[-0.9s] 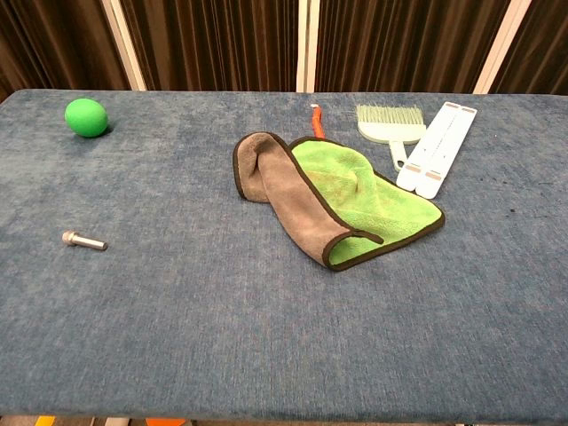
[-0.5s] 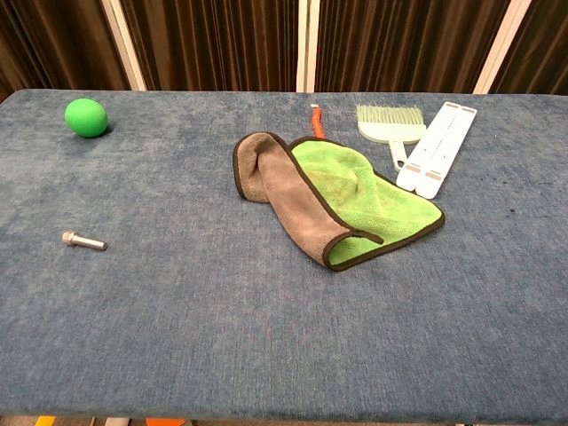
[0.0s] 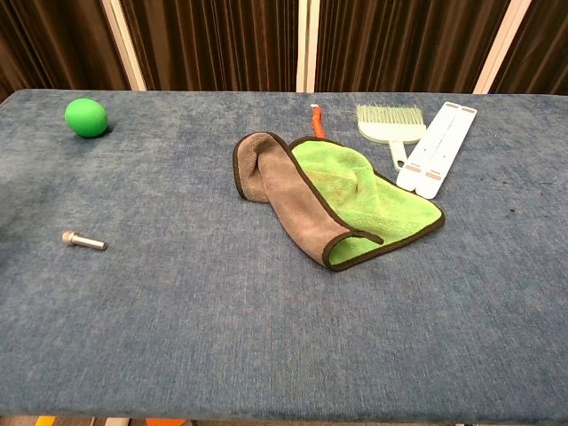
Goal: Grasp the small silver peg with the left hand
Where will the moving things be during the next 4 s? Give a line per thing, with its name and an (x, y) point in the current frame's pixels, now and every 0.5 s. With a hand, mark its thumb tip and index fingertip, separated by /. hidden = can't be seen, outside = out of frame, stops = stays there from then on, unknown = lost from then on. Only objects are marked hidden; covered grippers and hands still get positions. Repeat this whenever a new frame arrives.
small silver peg: (83, 241) (83, 241) (83, 241) (83, 241) (83, 241) (94, 223) (89, 216) (81, 215) (79, 216)
left robot hand: outside (34, 234)/(64, 183) (81, 259)/(100, 227) (94, 249)/(99, 237) (98, 250)/(102, 241) (102, 227)/(106, 215) (93, 214)/(95, 204) (79, 208)/(84, 197) (67, 201)/(85, 176)

